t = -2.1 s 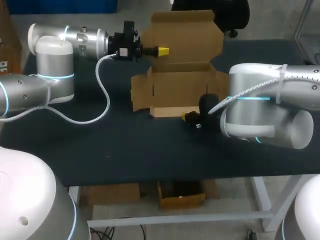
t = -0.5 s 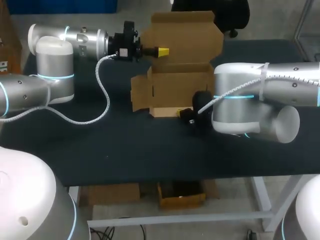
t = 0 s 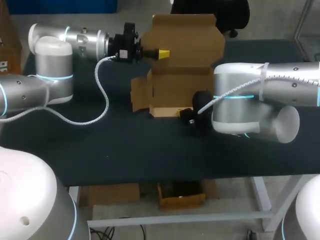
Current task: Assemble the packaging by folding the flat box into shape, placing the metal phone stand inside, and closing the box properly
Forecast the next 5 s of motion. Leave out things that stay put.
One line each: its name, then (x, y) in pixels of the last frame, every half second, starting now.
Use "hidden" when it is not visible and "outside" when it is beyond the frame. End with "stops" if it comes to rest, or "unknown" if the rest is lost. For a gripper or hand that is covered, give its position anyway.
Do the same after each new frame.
cardboard packaging box: (181, 68) (182, 73) (182, 75) (182, 77) (182, 78) stops
robot's left gripper: (165, 52) (165, 61) (165, 68) (165, 71) (165, 74) (167, 75) stops

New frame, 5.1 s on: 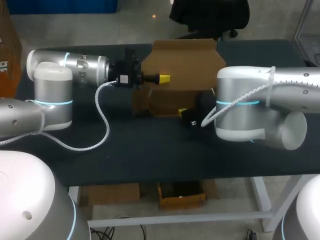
robot's right gripper: (184, 112) (192, 116) (210, 117) (231, 117) (243, 116) (242, 106) (234, 101) (227, 99) (227, 101) (226, 103) (224, 105)

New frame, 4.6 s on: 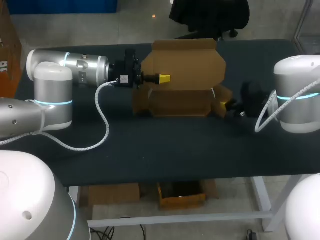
robot's right gripper: (225, 104) (224, 105) (221, 106) (215, 107) (214, 110) (210, 115) (208, 118) (218, 126) (228, 128) (234, 122) (234, 118)

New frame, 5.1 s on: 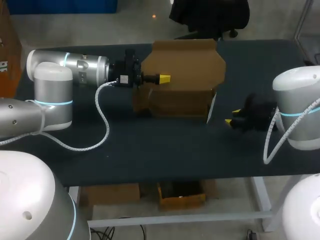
robot's right gripper: (234, 117) (232, 112) (225, 105) (220, 104) (218, 104) (214, 104) (212, 103) (211, 102) stops

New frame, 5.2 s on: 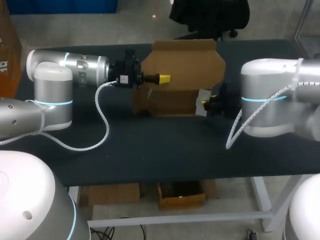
cardboard packaging box: (179, 79) (179, 79) (179, 79) (179, 79) (179, 79) (180, 82) (181, 86) (190, 90) (197, 84) (205, 77) (212, 71)
robot's left gripper: (166, 77) (166, 77) (166, 77) (166, 77) (165, 77) (166, 78) (161, 71) (151, 69) (142, 72) (131, 73) (118, 80)
robot's right gripper: (209, 101) (209, 99) (210, 102) (209, 103) (209, 101) (209, 101) (210, 99) (218, 96) (225, 93) (228, 89) (227, 86)

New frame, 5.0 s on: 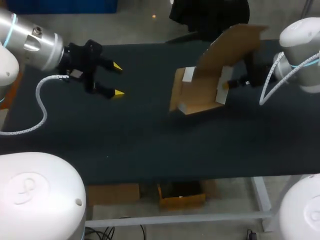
cardboard packaging box: (212, 71) (205, 62) (202, 60) (197, 61) (189, 69) (187, 72) (185, 77) (183, 82) (181, 88) (179, 93) (179, 94)
robot's left gripper: (118, 80) (110, 82) (110, 81) (106, 78) (103, 79) (103, 79) (102, 77) (101, 78) stops
robot's right gripper: (227, 86) (223, 83) (223, 83) (226, 85) (225, 94) (224, 94) (221, 99) (220, 106) (219, 109) (216, 111) (215, 111)

